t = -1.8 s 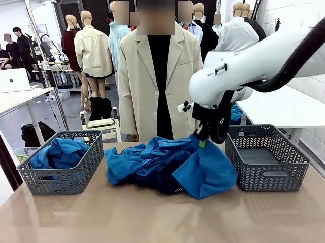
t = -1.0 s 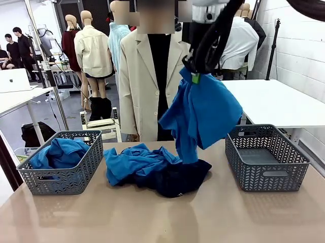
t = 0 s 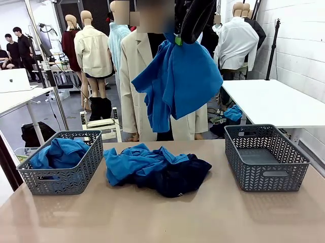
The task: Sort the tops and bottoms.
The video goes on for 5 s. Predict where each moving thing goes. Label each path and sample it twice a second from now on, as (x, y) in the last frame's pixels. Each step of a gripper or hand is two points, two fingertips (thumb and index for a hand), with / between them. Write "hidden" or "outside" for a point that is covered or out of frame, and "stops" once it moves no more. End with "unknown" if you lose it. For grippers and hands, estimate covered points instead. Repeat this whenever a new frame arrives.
small blue shirt: (178, 81) (179, 81) (180, 81) (179, 81) (124, 61) (105, 78) (86, 94) (71, 107) (72, 104) (71, 118) (69, 135)
hand on the left: (133, 140)/(127, 141) (83, 110)/(77, 112) (81, 110)/(74, 113) (81, 106)/(74, 109) (84, 104)/(78, 106) (86, 104)/(80, 105) (88, 103)/(82, 105) (90, 103)/(84, 105) (91, 102)/(85, 104) (92, 101)/(86, 103) outside
robot's right gripper: (180, 43)/(179, 43) (180, 43)/(179, 43) (180, 43)/(179, 43) (180, 43)/(179, 43) (124, 26)/(123, 25) (85, 53)/(84, 53) (74, 65)/(73, 65) (72, 78)/(71, 78) (72, 75)/(71, 74) (70, 86)/(69, 86) (68, 115)/(67, 115)

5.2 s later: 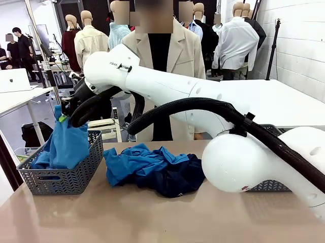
small blue shirt: (68, 143) (67, 147) (66, 150) (65, 152) (67, 149) stops
hand on the left: outside outside (85, 95)/(80, 97) (82, 96)/(76, 98) outside outside outside outside outside (129, 141)/(126, 143) (136, 141)/(132, 144)
robot's right gripper: (64, 120)/(63, 119) (65, 114)/(64, 113) (76, 133)/(75, 132) (75, 137)/(70, 136) (81, 129)/(64, 127) (91, 121)/(68, 126) (89, 119)/(65, 124) (90, 121)/(67, 127) (119, 111)/(96, 115) (165, 92)/(140, 97) (169, 93)/(143, 98)

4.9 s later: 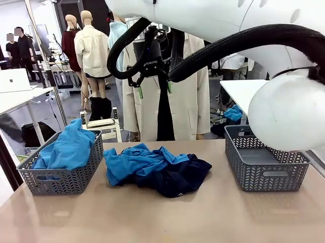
robot's left gripper: outside outside outside outside (9, 104)/outside (71, 110)/(54, 97) (79, 118)/(64, 106) (117, 132)/(106, 120) (121, 148)/(111, 137) (118, 160)/(108, 152) (123, 160)/(113, 151)
robot's right gripper: (169, 92)/(143, 97) (190, 83)/(165, 90) (267, 88)/(238, 93) (271, 97)/(242, 100) (270, 92)/(241, 96) stops

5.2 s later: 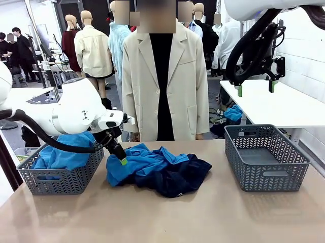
blue button-up shirt: (140, 163) (139, 164) (139, 164) (134, 152) (117, 128) (94, 95) (72, 90) (77, 82) (78, 82) (69, 88) (63, 86)
robot's left gripper: (124, 164)/(114, 155) (123, 167)/(116, 160) (120, 165)/(119, 164) (117, 149)/(116, 148) (98, 92)/(98, 91) outside outside stops

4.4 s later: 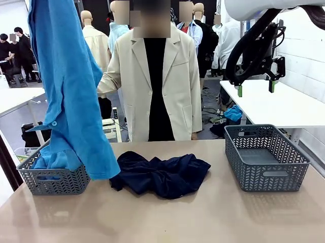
blue button-up shirt: (70, 88) (65, 86) (59, 84) (53, 82) (48, 80) (42, 78) (37, 76) (52, 87) (64, 100) (65, 110) (67, 121)
robot's left gripper: outside outside outside outside outside outside outside outside (34, 35)/(33, 35) (21, 76)/(20, 76) (23, 76)/(22, 76)

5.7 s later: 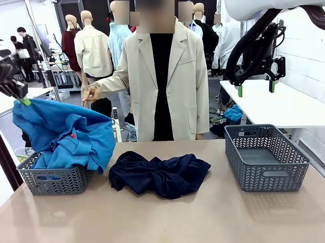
blue button-up shirt: (68, 133) (74, 140) stops
hand on the left: (89, 100)/(82, 101) (89, 100)/(82, 101) (89, 100)/(82, 101) (90, 100)/(83, 102) (92, 102)/(84, 103) (94, 104)/(86, 105) (117, 128)/(112, 130) (132, 140)/(128, 143) (136, 141)/(132, 144) stops
robot's left gripper: (28, 105)/(27, 105) (45, 134)/(44, 134) (42, 132)/(38, 132) (23, 109)/(12, 109) (20, 107)/(4, 106) (18, 107)/(1, 105) outside outside stops
robot's right gripper: (271, 92)/(242, 96) (271, 92)/(242, 96) (271, 92)/(242, 96) (271, 92)/(241, 96) (271, 92)/(241, 96) (269, 91)/(240, 96) (208, 83)/(185, 93) (189, 92)/(168, 103) (189, 92)/(168, 102) (175, 131)/(157, 140) (174, 155)/(158, 165)

